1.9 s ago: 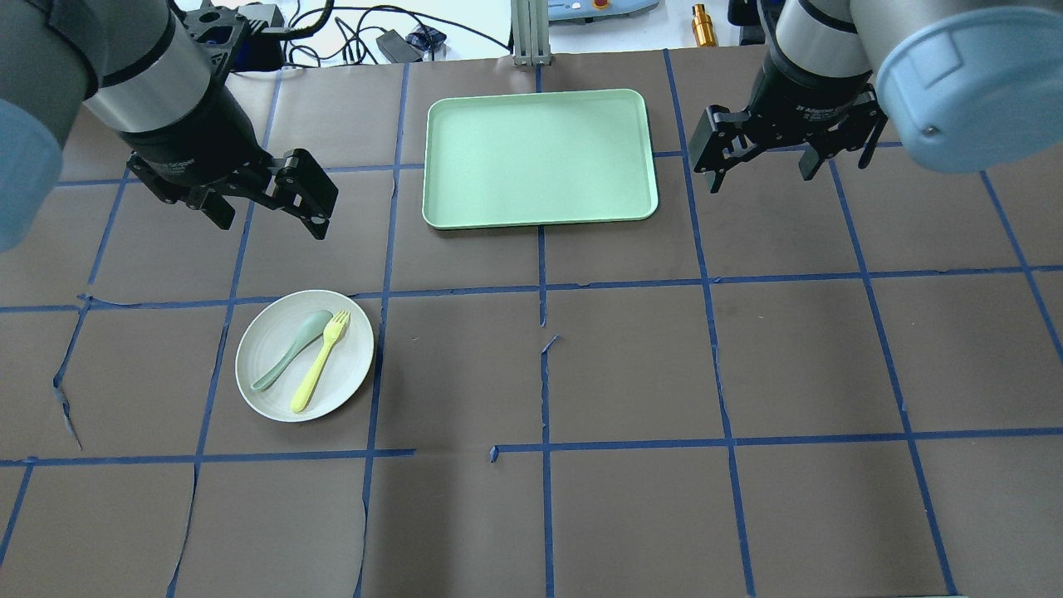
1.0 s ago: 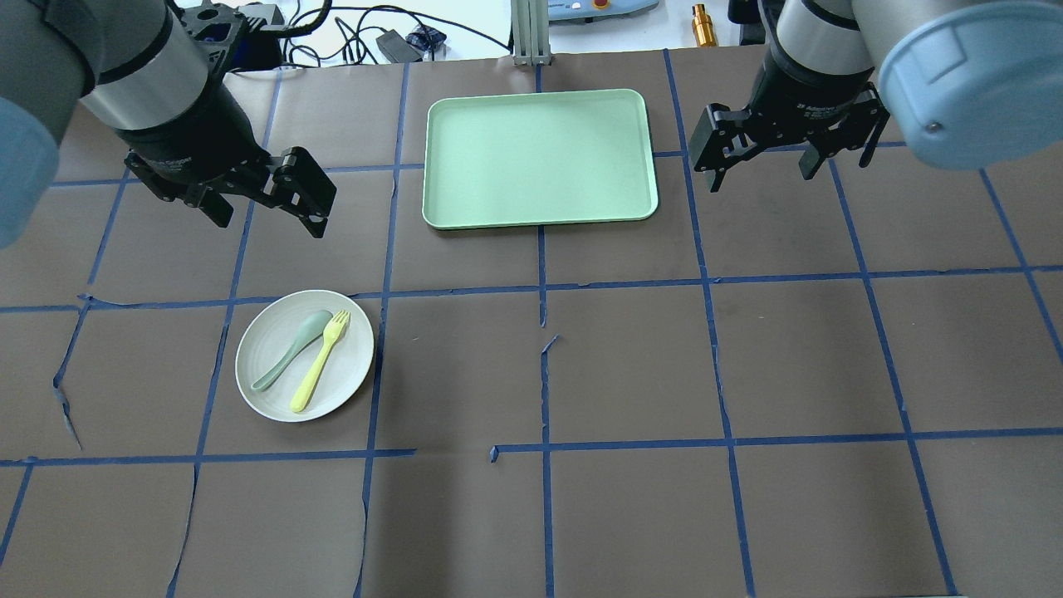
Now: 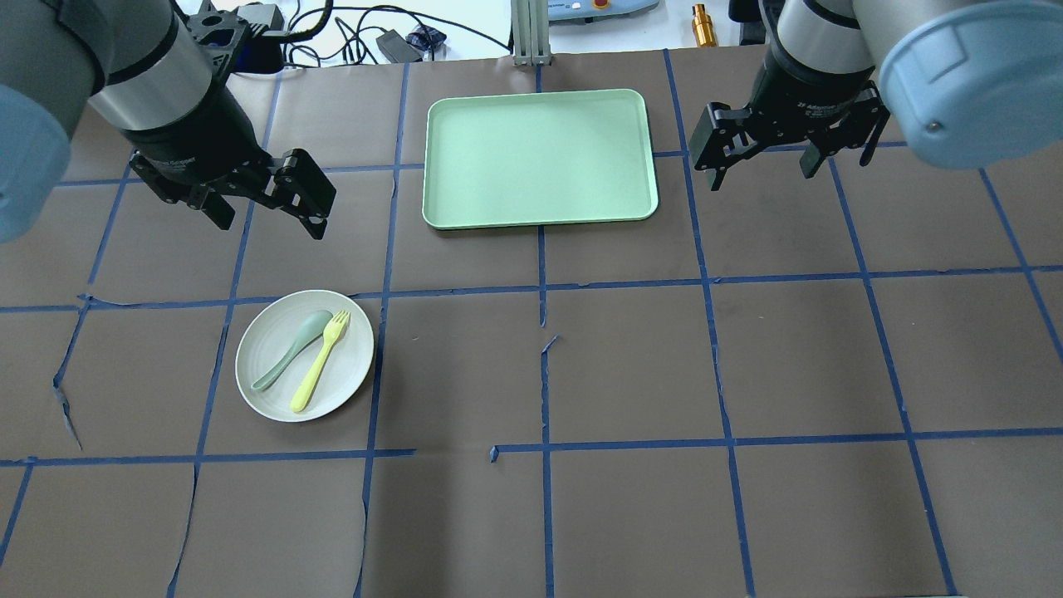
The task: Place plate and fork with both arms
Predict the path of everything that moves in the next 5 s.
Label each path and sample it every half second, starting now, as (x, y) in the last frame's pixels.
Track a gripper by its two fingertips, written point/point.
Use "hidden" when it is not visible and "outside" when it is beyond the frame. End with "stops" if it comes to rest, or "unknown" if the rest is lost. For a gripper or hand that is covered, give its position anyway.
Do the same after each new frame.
white round plate: (304, 355) (304, 355) (304, 355) (304, 355) (304, 355) (304, 355) (309, 343) (317, 326) (325, 292) (383, 223) (476, 151)
yellow plastic fork: (321, 360) (321, 360) (321, 360) (321, 360) (321, 360) (321, 360) (325, 348) (331, 332) (340, 297) (396, 227) (484, 158)
pale green spoon: (292, 349) (292, 349) (292, 349) (292, 349) (292, 349) (292, 349) (297, 337) (303, 322) (309, 290) (365, 227) (456, 160)
robot's left gripper: (234, 223)/(320, 231) (233, 224)/(317, 232) (230, 229)/(314, 236) (187, 270)/(262, 273) (190, 304)/(250, 309) (211, 349)/(253, 351) (232, 360)/(243, 360) (243, 354)/(248, 354) (262, 302)/(264, 302) (322, 241)/(324, 240) (416, 175)/(418, 174)

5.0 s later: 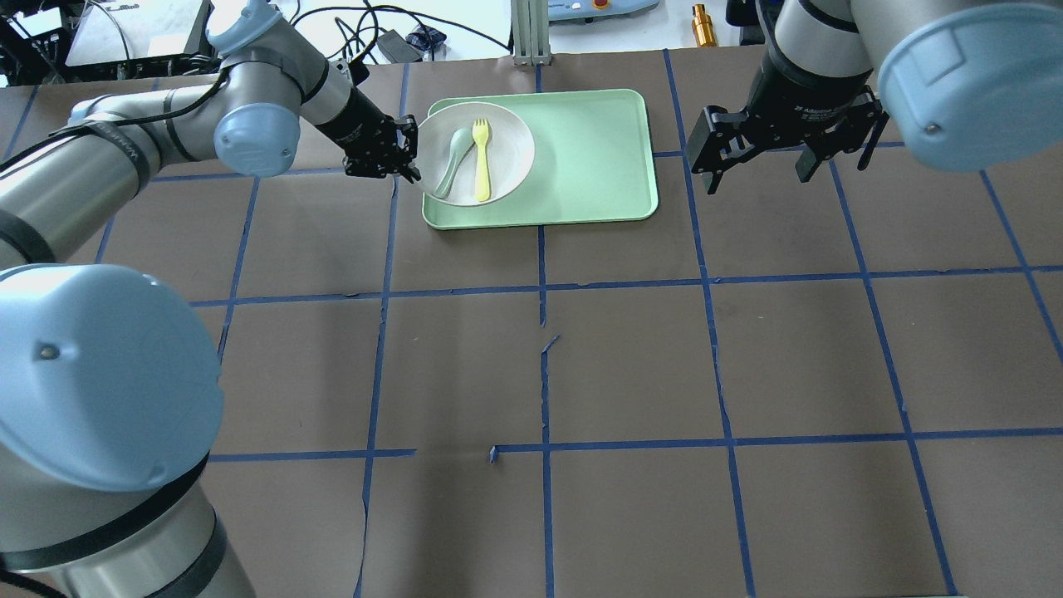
white round plate: (473, 153) (517, 130) (543, 140) stops
yellow plastic fork: (482, 159) (525, 135) (550, 145) stops
pale green spoon: (453, 161) (498, 138) (523, 148) stops
robot's left gripper: (413, 178)/(415, 176) (464, 154)/(466, 153) (487, 165)/(489, 163) (462, 174)/(489, 158) (381, 172)/(437, 153) (313, 181)/(387, 166) (290, 194)/(371, 182) stops
robot's right gripper: (713, 185)/(799, 175) (713, 186)/(798, 176) (713, 185)/(799, 175) (713, 184)/(799, 174) (713, 184)/(799, 174) (715, 184)/(801, 174) (698, 181)/(779, 168) (601, 142)/(668, 132) (554, 144)/(607, 141) (538, 154)/(583, 152) (536, 164)/(572, 162)

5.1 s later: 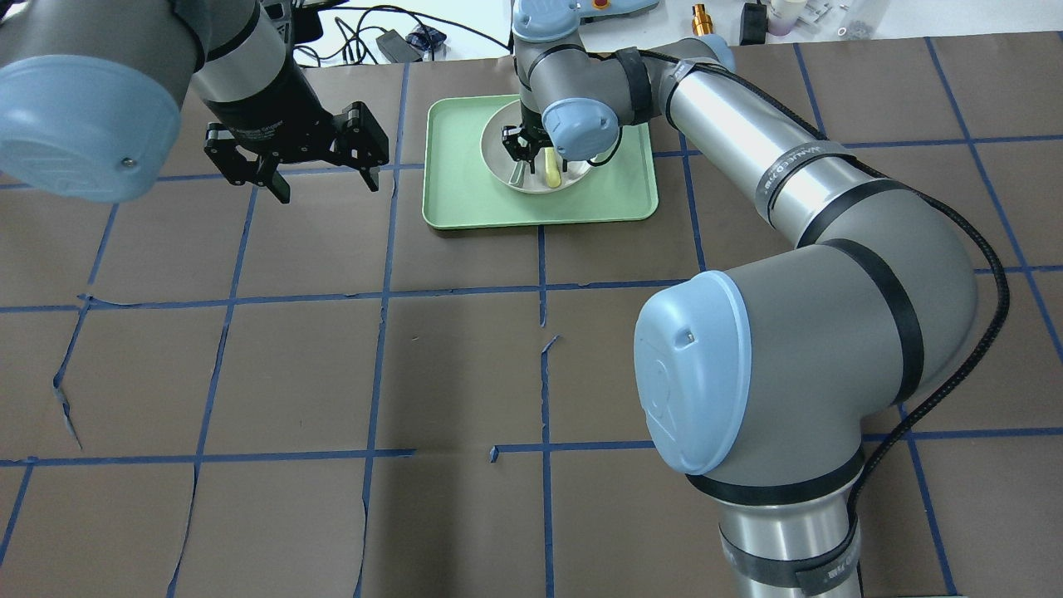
yellow plastic fork: (550, 149) (550, 149) (550, 141) (583, 128) (614, 137) (623, 155) stops
robot's right gripper: (538, 166)/(570, 164) (545, 174)/(565, 172) (549, 169)/(562, 168) (578, 144)/(592, 142) (619, 155)/(632, 153) (623, 176)/(637, 174) (617, 157)/(662, 152) (664, 136)/(737, 129) (706, 154)/(795, 148) (713, 201)/(802, 194) (712, 202)/(801, 195)

